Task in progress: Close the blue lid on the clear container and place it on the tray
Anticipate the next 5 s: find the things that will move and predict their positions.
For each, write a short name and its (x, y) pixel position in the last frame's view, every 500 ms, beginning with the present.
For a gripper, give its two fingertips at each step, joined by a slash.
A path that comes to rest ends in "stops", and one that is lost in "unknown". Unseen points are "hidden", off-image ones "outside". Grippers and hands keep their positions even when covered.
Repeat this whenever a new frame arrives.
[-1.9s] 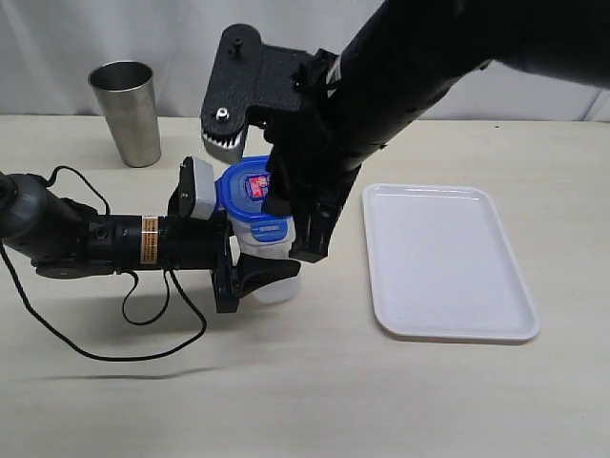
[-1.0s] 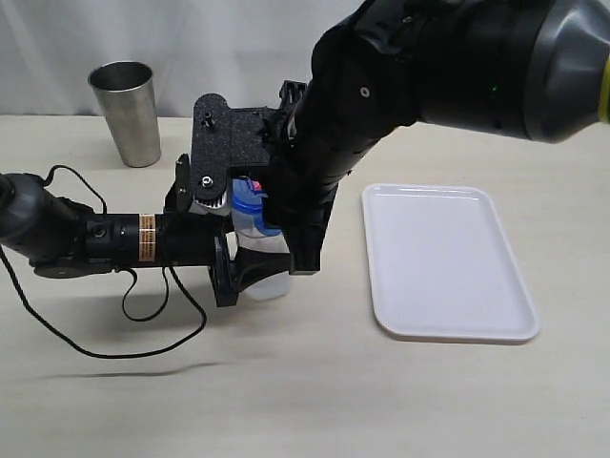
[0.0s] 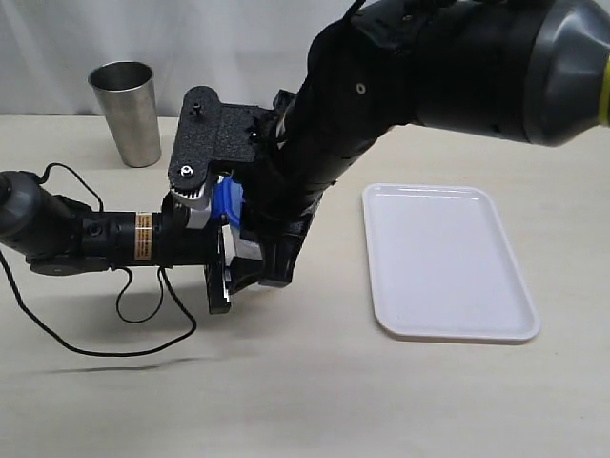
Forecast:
clear container with blue lid: (257, 223) (271, 244) (272, 250) (272, 255) (268, 258) (271, 253) (289, 242) (286, 230) (286, 226) stops
robot's left gripper: (287, 216)/(295, 268) (302, 240)/(297, 301) (309, 248)/(301, 310) (309, 250)/(300, 312) (308, 252)/(299, 315) (307, 248)/(300, 309) (303, 237)/(303, 294) (300, 226)/(306, 279) (299, 222)/(306, 274) (296, 222)/(304, 273) (293, 220)/(302, 270)
robot's right gripper: (253, 238)/(258, 199) (250, 175)/(270, 142) (264, 203)/(278, 176) (276, 237)/(289, 211) (270, 251)/(284, 229) (278, 239)/(292, 223) (334, 208)/(350, 190) (331, 128)/(358, 120) (256, 171)/(298, 154) (256, 214)/(290, 196) (270, 224)/(297, 201)

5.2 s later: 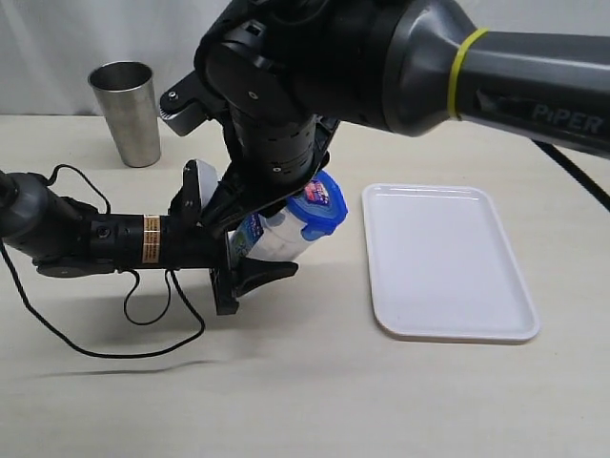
clear container with blue lid: (285, 223) (284, 230) (284, 231) (284, 231) (284, 230) (295, 212) (347, 171) (371, 177) (372, 190) (373, 179) (394, 191)
robot's left gripper: (292, 220)/(301, 269) (297, 222)/(305, 273) (297, 218)/(306, 269) (298, 219)/(306, 270) (297, 217)/(306, 267) (296, 209)/(308, 258) (350, 150)/(371, 201) (364, 141)/(370, 196) (377, 167)/(354, 215) (387, 159)/(359, 205) (446, 214)/(432, 270)
robot's right gripper: (263, 215)/(289, 191) (216, 167)/(259, 135) (348, 143)/(353, 138) (579, 157)/(584, 153) outside outside stops

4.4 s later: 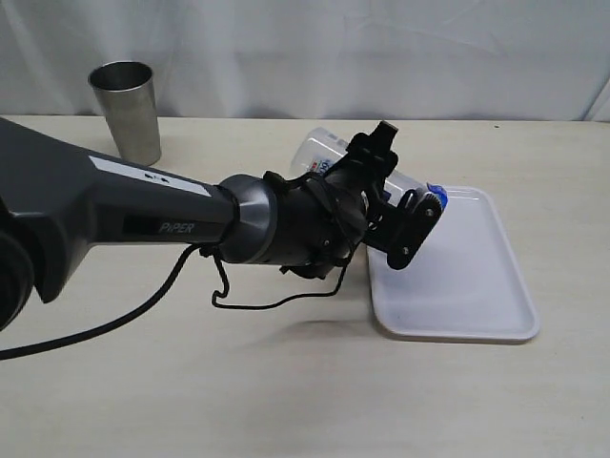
clear container with blue lid: (371, 177) (391, 189) (411, 201) (431, 206) (451, 210) (469, 213) (474, 209) (480, 205) (484, 211) (484, 221) (483, 231)
robot's left gripper: (383, 156)/(355, 202) (441, 209)/(426, 264) (420, 179)/(392, 227) (456, 165)/(428, 213) (457, 187)/(427, 232) (470, 192)/(477, 249) (529, 174)/(564, 214) (524, 192)/(554, 238) (488, 205)/(513, 247) (495, 217)/(517, 263) (492, 215)/(513, 259)

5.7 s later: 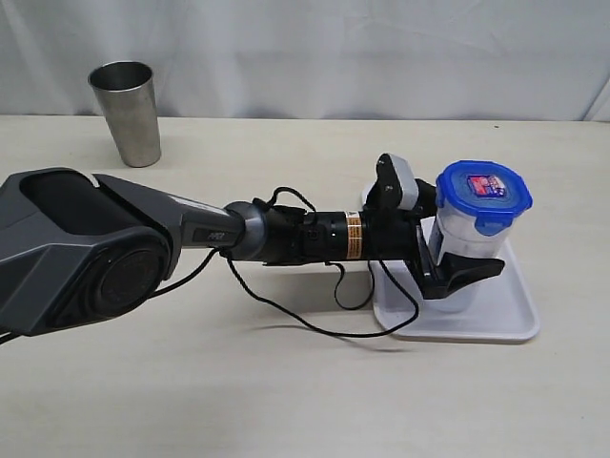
clear container with blue lid: (474, 233) (468, 229) (463, 228) stops
robot's left gripper: (478, 204)/(509, 266) (469, 196)/(495, 258) (452, 198)/(469, 260) (434, 205)/(446, 263) (415, 195)/(424, 251) (392, 234)/(392, 241) (393, 204)/(393, 204) (350, 144)/(350, 144) (172, 22)/(172, 22) outside outside

